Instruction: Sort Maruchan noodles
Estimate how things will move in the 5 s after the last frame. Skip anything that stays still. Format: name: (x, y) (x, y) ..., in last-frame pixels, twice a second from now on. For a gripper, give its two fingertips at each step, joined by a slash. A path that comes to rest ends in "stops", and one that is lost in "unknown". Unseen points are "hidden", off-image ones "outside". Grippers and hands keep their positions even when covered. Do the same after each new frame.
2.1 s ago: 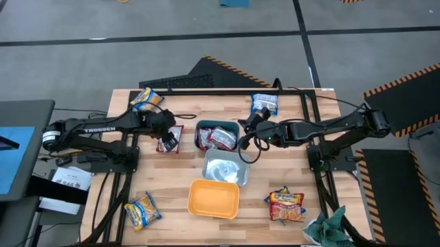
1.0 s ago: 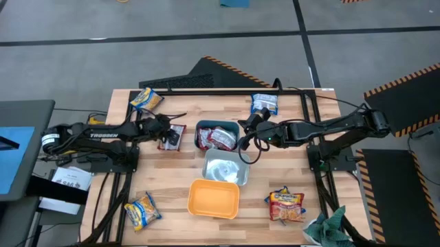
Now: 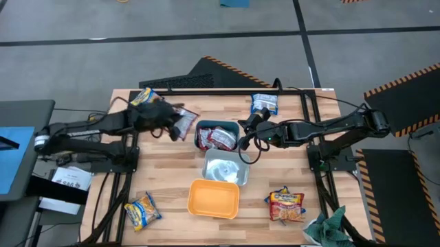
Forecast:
red noodle packet: (181, 122) (206, 131) stops
blue and white noodle packet: (264, 104) (264, 104) (264, 104) (264, 104) (264, 104) (264, 104) (264, 104) (264, 109) (264, 124) (264, 136) (265, 134)
robot's left gripper: (184, 115)/(184, 115) (210, 126)/(210, 126) (212, 124)/(212, 124) (208, 119)/(210, 126) (184, 128)/(184, 135) (177, 131)/(178, 138) stops
robot's right gripper: (238, 121)/(239, 121) (238, 122)/(239, 121) (238, 122)/(239, 121) (238, 122)/(239, 121) (239, 122)/(239, 121) (248, 101)/(251, 100) (257, 97)/(266, 99) (260, 101)/(269, 102) (264, 128)/(271, 125) (269, 135)/(276, 132) (267, 129)/(275, 131)

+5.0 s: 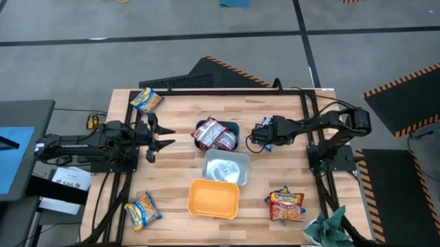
blue and white noodle packet: (265, 134) (265, 128) (276, 131) (237, 150) (229, 168) stops
robot's left gripper: (175, 132)/(175, 140) (175, 131)/(175, 139) (169, 128)/(169, 135) (167, 126)/(167, 134) (167, 127)/(167, 134) (167, 126)/(167, 134) (168, 128)/(168, 135) (168, 122)/(170, 130) (166, 108)/(171, 113) (155, 105)/(161, 108) (154, 100)/(160, 102)
robot's right gripper: (267, 129)/(275, 131) (272, 130)/(274, 131) (280, 127)/(280, 127) (242, 144)/(242, 144) (229, 165)/(229, 165) (230, 164)/(231, 161) (225, 156)/(228, 146) (241, 139)/(244, 128) (247, 122)/(252, 113) (245, 114)/(251, 107) (245, 115)/(251, 108)

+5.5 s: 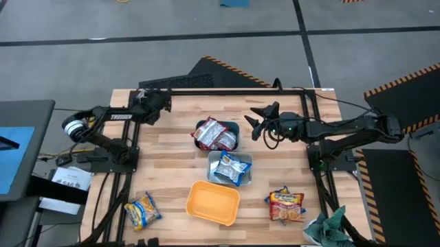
blue and yellow noodle packet: (146, 100) (146, 100) (146, 99) (151, 109) (162, 124) (172, 139) (176, 149) (174, 156) (173, 163) (173, 171) (172, 174)
robot's left gripper: (150, 96)/(156, 97) (149, 99)/(155, 99) (150, 100)/(151, 100) (148, 107)/(148, 107) (164, 121)/(164, 121) (178, 146)/(178, 146) (167, 164)/(167, 164) (173, 174)/(173, 174) (176, 171)/(175, 173) (177, 171)/(175, 180) (172, 166)/(171, 175)

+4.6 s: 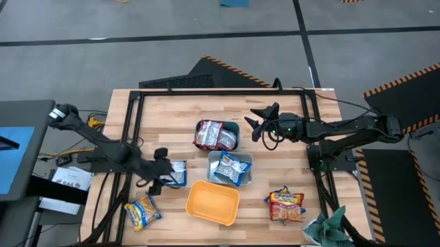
blue and yellow noodle packet: (173, 173) (172, 174) (171, 170) (177, 167) (188, 165) (195, 163) (195, 163) (197, 163) (200, 163) (202, 163) (194, 161)
robot's left gripper: (175, 172)/(174, 181) (170, 169)/(169, 177) (171, 167)/(171, 171) (173, 158)/(173, 158) (198, 158)/(198, 158) (192, 156)/(192, 156) (194, 164)/(194, 164) (194, 158)/(194, 165) (196, 154)/(196, 165) (197, 159)/(198, 165) (193, 163)/(193, 163)

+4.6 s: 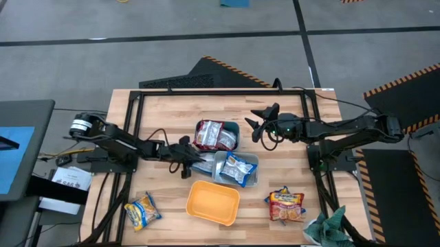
blue and yellow noodle packet: (203, 163) (192, 160) (189, 160) (196, 163) (207, 166) (230, 168) (235, 165) (231, 165) (228, 165) stops
robot's left gripper: (197, 161)/(197, 164) (190, 161)/(190, 161) (184, 150)/(184, 150) (183, 149)/(183, 149) (204, 162)/(204, 162) (233, 163)/(233, 163) (232, 158)/(232, 158) (231, 162)/(231, 162) (227, 160)/(227, 160) (227, 158)/(227, 161) (219, 149)/(219, 157)

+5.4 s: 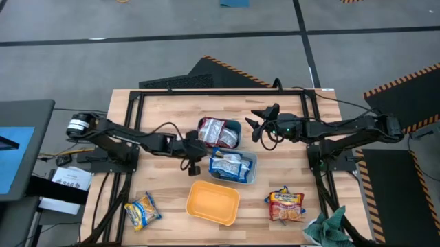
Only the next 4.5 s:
robot's left gripper: (208, 155)/(208, 155) (216, 162)/(216, 162) (218, 157)/(218, 157) (198, 148)/(198, 148) (177, 144)/(177, 144) (174, 143)/(174, 143) (177, 173)/(172, 181) (154, 200)/(152, 212) (144, 205)/(143, 217) (147, 198)/(147, 205)

